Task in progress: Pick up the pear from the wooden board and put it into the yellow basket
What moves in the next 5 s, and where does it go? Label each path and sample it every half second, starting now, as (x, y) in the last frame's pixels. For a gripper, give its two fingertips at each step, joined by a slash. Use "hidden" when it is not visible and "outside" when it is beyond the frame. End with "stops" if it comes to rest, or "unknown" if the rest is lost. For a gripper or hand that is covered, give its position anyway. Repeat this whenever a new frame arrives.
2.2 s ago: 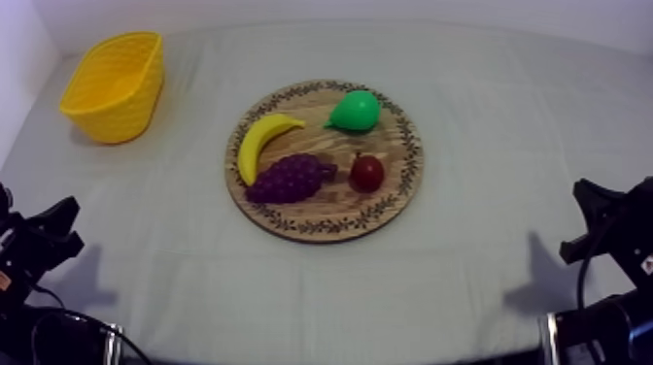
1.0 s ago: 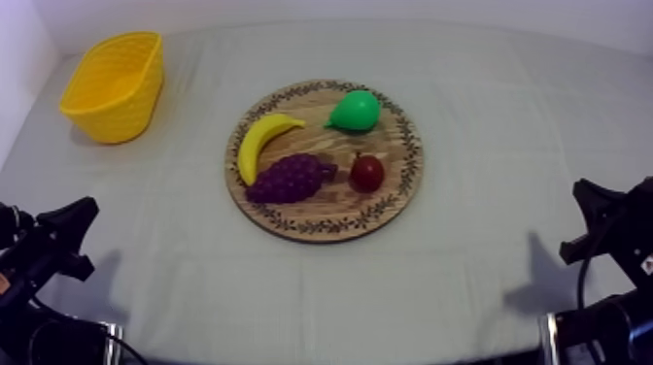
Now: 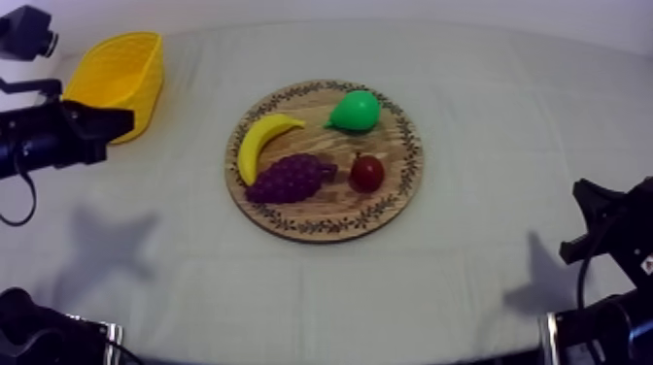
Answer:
robot's left gripper: (131, 127)/(131, 127) (208, 90)/(208, 90) (272, 51)/(272, 51) (343, 43)/(343, 43) (343, 36)/(343, 36) (328, 50)/(328, 50) (326, 44)/(330, 53) (313, 40)/(329, 68) (313, 54)/(335, 88) (327, 82)/(349, 116) (341, 94)/(364, 129)

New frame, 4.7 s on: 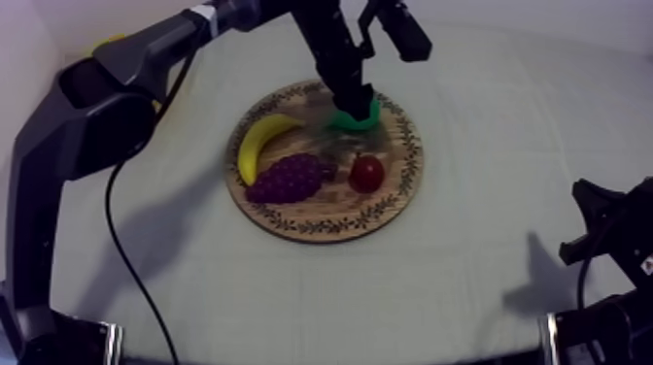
green pear: (354, 111) (354, 111) (356, 112) (356, 107) (340, 73) (296, 51) (214, 47) (131, 43) (88, 49) (94, 66) (110, 82)
robot's left gripper: (335, 88)/(358, 122) (343, 99)/(366, 131) (346, 109)/(367, 136) (349, 97)/(370, 125) (338, 68)/(362, 98) (298, 40)/(325, 70) (205, 35)/(233, 57) (118, 34)/(146, 47) (70, 48)/(99, 54) (85, 64)/(112, 68) (102, 87)/(130, 89)

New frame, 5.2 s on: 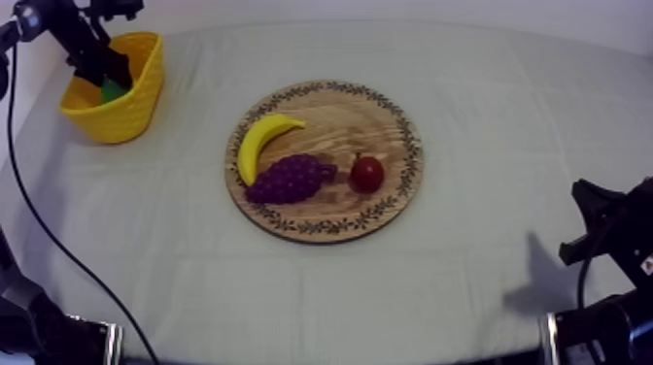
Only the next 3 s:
green pear: (114, 88) (111, 104) stops
robot's left gripper: (100, 89)/(132, 91) (97, 81)/(131, 83) (96, 58)/(117, 59) (88, 44)/(103, 45) (83, 36)/(93, 37) (90, 67)/(99, 71) (77, 124)/(86, 131)

